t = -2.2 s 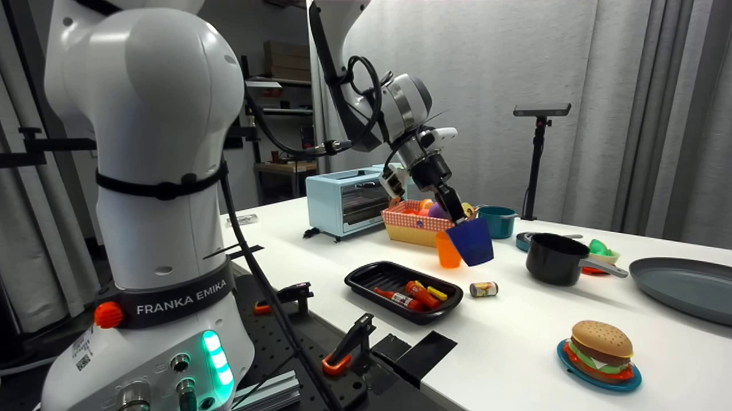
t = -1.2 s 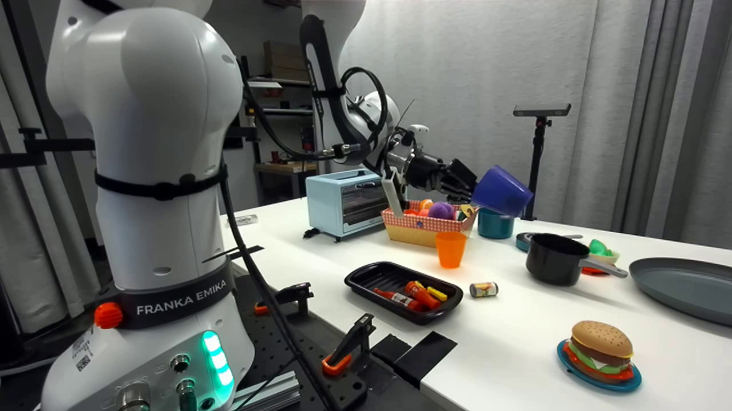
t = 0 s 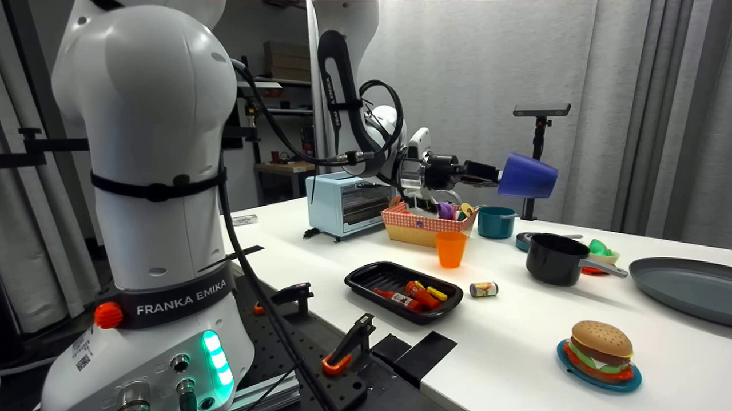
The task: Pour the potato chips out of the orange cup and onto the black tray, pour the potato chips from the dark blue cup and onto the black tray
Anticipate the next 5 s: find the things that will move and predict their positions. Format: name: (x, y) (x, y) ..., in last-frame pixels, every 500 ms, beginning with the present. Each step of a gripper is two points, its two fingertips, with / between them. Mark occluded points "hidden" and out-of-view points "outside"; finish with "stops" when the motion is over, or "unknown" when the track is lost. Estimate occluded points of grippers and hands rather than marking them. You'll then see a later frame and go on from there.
dark blue cup: (527, 177) (533, 166) (539, 156) (543, 147) (543, 148) (542, 159) (536, 188) (526, 204) (514, 173) (510, 143) (472, 182)
yellow potato chip: hidden hidden hidden (503, 196) (478, 295) (474, 316) stops
yellow potato chip: hidden hidden hidden (435, 244) (373, 246) (366, 245) stops
yellow potato chip: hidden hidden hidden (458, 270) (436, 270) stops
yellow potato chip: hidden hidden hidden (475, 273) (481, 260) stops
gripper: (519, 178)/(519, 179) (529, 150)/(529, 151) (532, 140)/(532, 141) (530, 148)/(530, 147) (530, 148)/(530, 148) (529, 156)/(529, 156) (527, 183)/(527, 182) (518, 209)/(518, 209) (496, 166)/(497, 166) (511, 136)/(511, 136) (474, 174)/(474, 174)

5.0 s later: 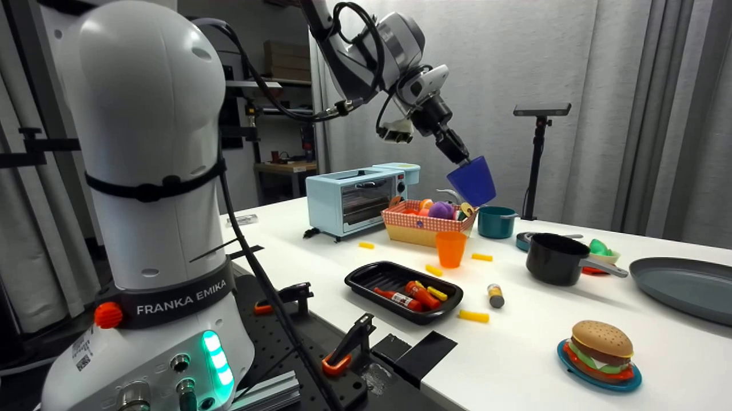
dark blue cup: (472, 182) (504, 216) (555, 247) (563, 261) (572, 276) (565, 284) (552, 286) (552, 285) (547, 281) stops
gripper: (474, 174)/(474, 174) (508, 206)/(508, 206) (557, 234)/(557, 234) (572, 250)/(573, 249) (583, 262)/(583, 261) (560, 278)/(561, 277) (554, 275)/(555, 274) (542, 282)/(548, 272) (538, 278)/(548, 263) (552, 253)/(560, 238) (549, 222)/(552, 209)

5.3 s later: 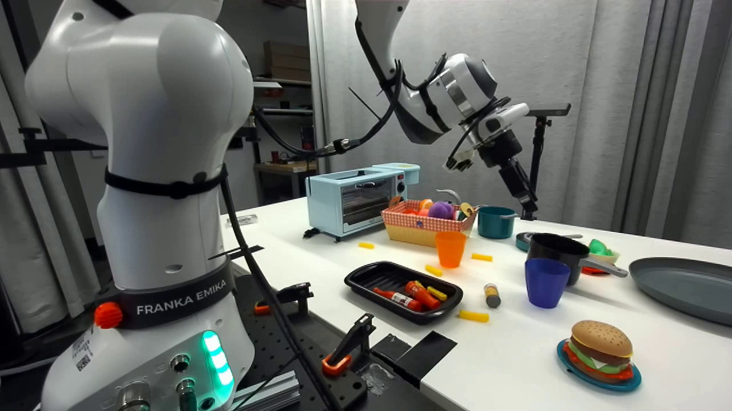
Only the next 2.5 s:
gripper: (533, 210)/(532, 201) (496, 193)/(494, 191) (465, 194)/(463, 193) (455, 196)/(452, 194) (463, 197)/(453, 196) (465, 198)/(453, 197)

